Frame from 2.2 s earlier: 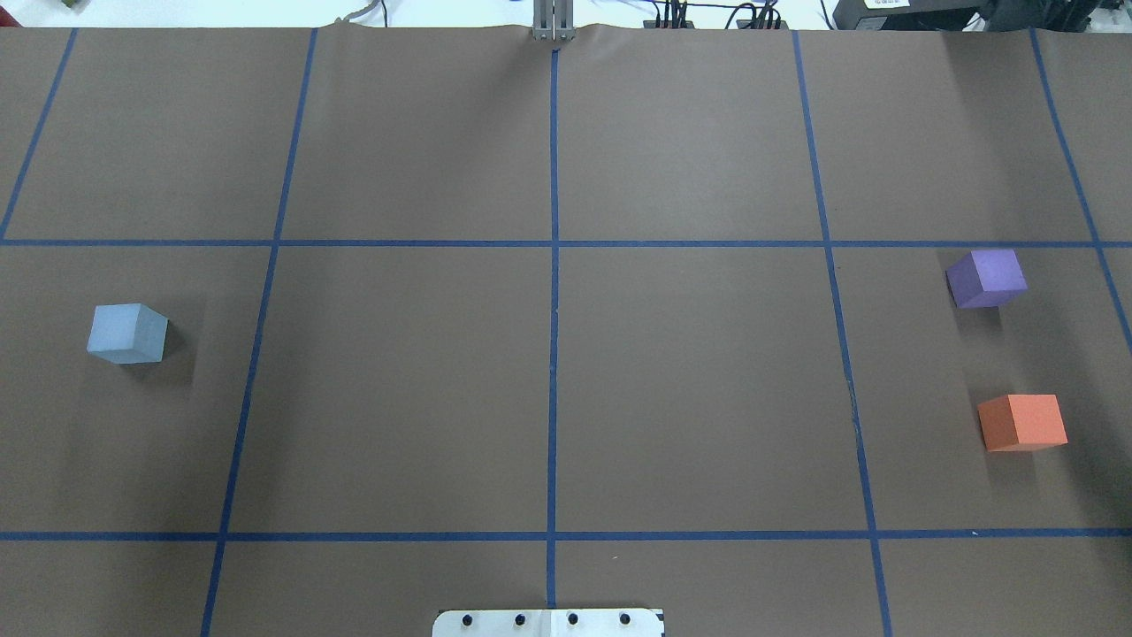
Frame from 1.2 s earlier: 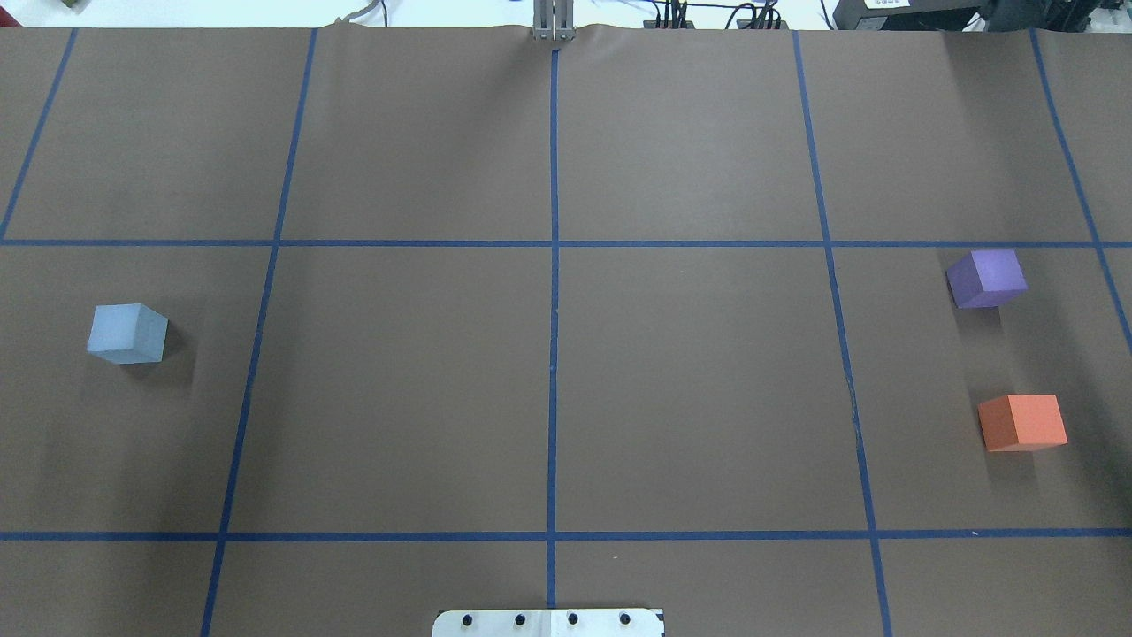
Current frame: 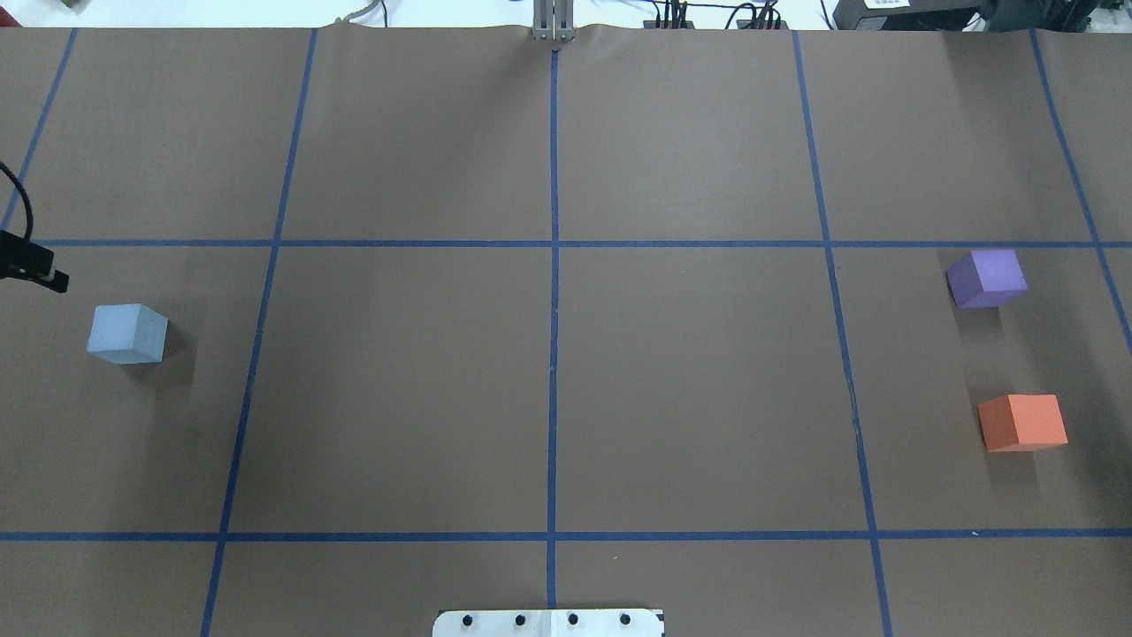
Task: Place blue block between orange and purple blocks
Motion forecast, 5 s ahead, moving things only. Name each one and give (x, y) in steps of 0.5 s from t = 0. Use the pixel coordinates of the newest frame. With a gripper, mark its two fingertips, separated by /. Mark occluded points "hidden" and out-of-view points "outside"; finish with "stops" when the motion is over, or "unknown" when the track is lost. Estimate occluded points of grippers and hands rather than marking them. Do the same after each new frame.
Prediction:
light blue block: (127, 334) (127, 334) (127, 334) (130, 335) (135, 332) (221, 310) (344, 307) (453, 329) (562, 351) (619, 363) (619, 363)
robot's left gripper: outside/(57, 286) (59, 326)/(131, 321) (80, 323)/(149, 319) (97, 332)/(160, 330) (118, 336)/(158, 335) (187, 298)/(228, 299) (390, 322)/(434, 325) (568, 352)/(608, 354) (598, 362)/(644, 361) (592, 342)/(659, 339) (491, 299)/(563, 293)
robot's right gripper: outside outside outside outside outside outside outside outside outside outside (1027, 235)/(1087, 230)

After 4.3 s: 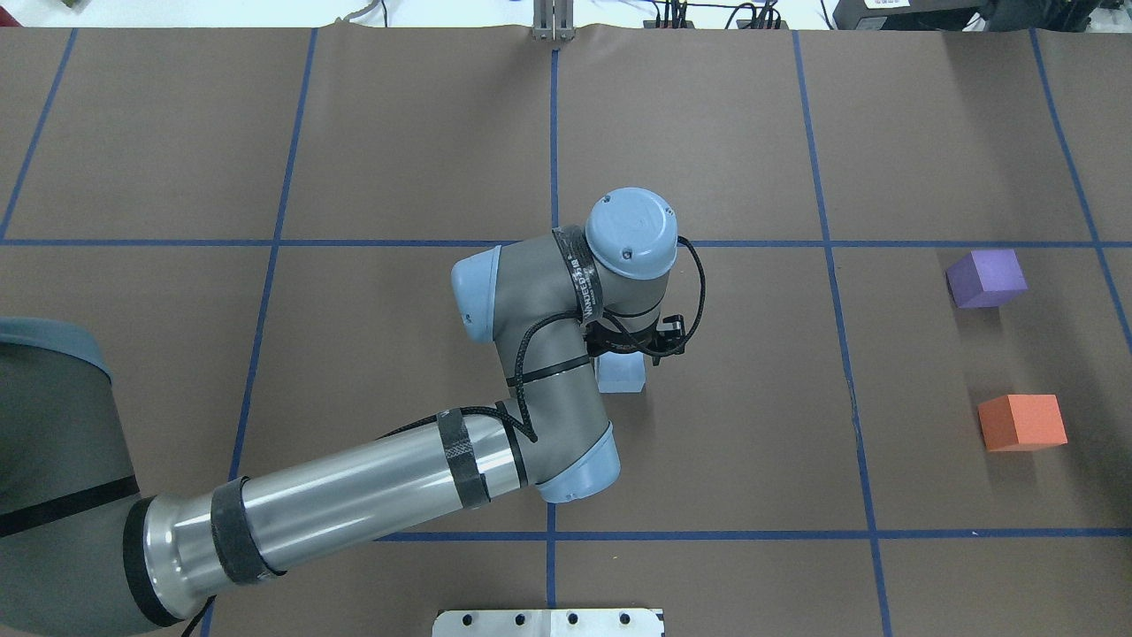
robot's left gripper: (591, 359)/(654, 357) (565, 308)/(635, 301) (387, 293)/(459, 293) (183, 273)/(258, 280) (88, 260)/(163, 271) (78, 261)/(153, 271) stops
robot's right gripper: outside (1116, 249)/outside (913, 232)/(977, 233) (719, 256)/(788, 268) (645, 285)/(716, 298) (621, 309)/(691, 320) (595, 333)/(663, 340) (591, 351)/(657, 350) (592, 355)/(653, 352) (592, 359)/(646, 356) (614, 337)/(654, 336)

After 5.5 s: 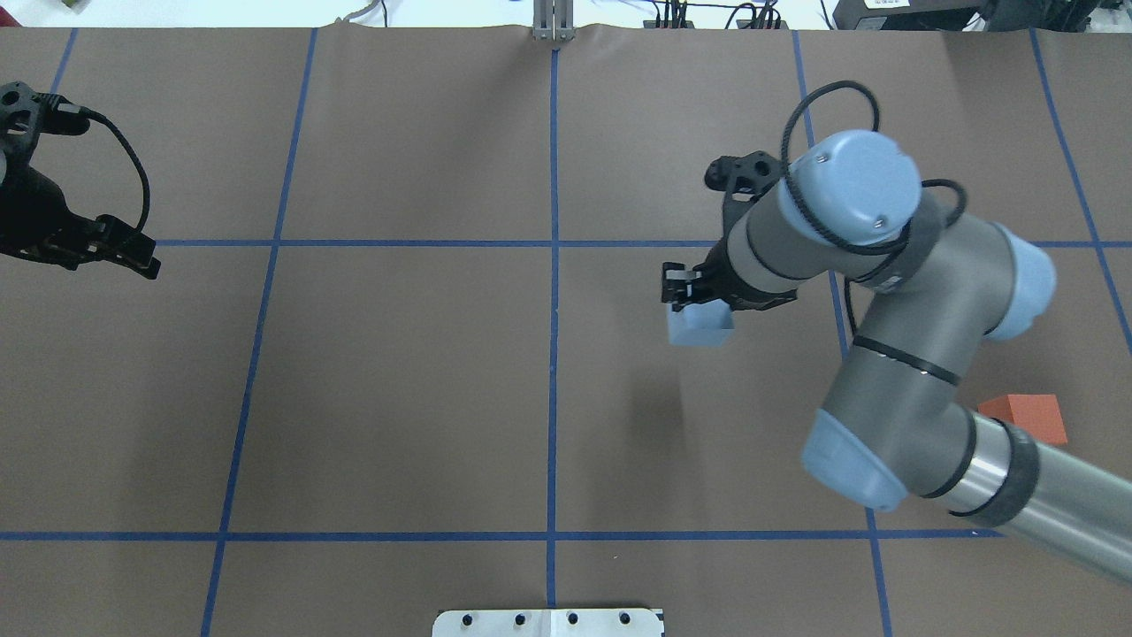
light blue block: (699, 317) (892, 328) (980, 331) (1017, 336) (1016, 341) (1001, 349) stops
robot's right gripper: (769, 299)/(813, 303) (904, 316)/(946, 318) (991, 315)/(1031, 317) (1000, 323)/(1038, 324) (1001, 330)/(1038, 331) (987, 338)/(1022, 339) (984, 344)/(1019, 345) (992, 350)/(1028, 351) (979, 343)/(1034, 345) (1001, 306)/(1065, 312) (1116, 254)/outside

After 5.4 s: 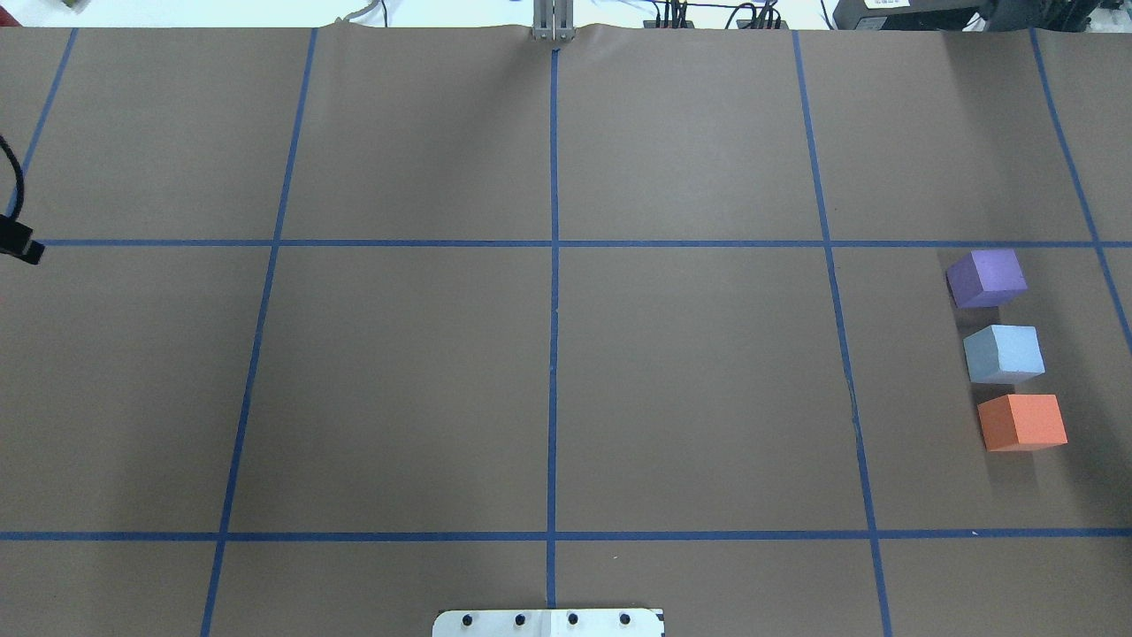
robot's left gripper: outside/(39, 256) outside outside outside outside outside outside outside outside outside outside

